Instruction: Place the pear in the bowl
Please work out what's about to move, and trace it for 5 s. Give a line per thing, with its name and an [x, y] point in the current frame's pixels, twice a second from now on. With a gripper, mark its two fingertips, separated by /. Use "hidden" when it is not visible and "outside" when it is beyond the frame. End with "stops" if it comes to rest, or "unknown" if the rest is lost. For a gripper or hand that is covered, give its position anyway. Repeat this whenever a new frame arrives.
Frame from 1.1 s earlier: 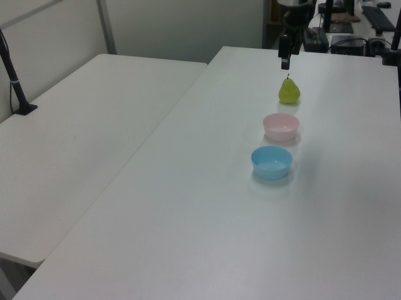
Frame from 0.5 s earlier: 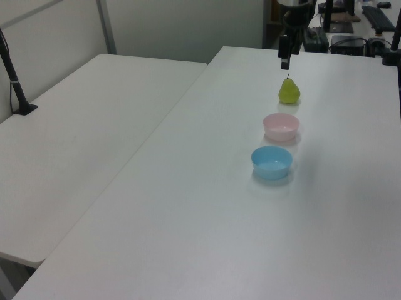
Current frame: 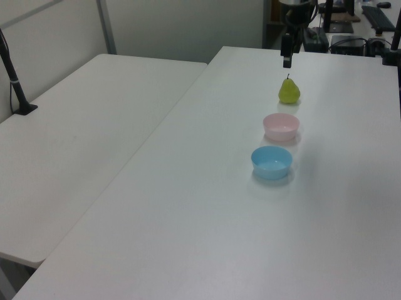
green pear: [289, 92] [289, 92] [289, 92] [289, 92] [289, 92] [289, 91] [289, 88] [289, 69] [292, 50] [287, 69] [284, 97]
gripper: [295, 53]/[287, 67] [300, 44]/[296, 55] [296, 52]/[293, 63] [291, 75]/[288, 87] [292, 84]/[289, 96] [292, 89]/[290, 99] [292, 89]/[290, 98] [293, 66]/[291, 76] [296, 49]/[294, 58] [290, 68]/[286, 78] [288, 95]/[285, 106]

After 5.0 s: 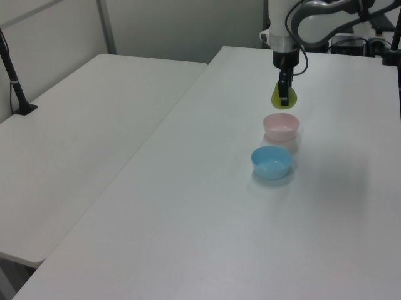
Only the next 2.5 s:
green pear: [284, 96] [281, 114] [280, 122] stops
gripper: [288, 93]/[285, 104] [284, 112]/[282, 123] [281, 121]/[279, 132] [281, 114]/[278, 130] [286, 74]/[281, 89] [295, 49]/[288, 64]

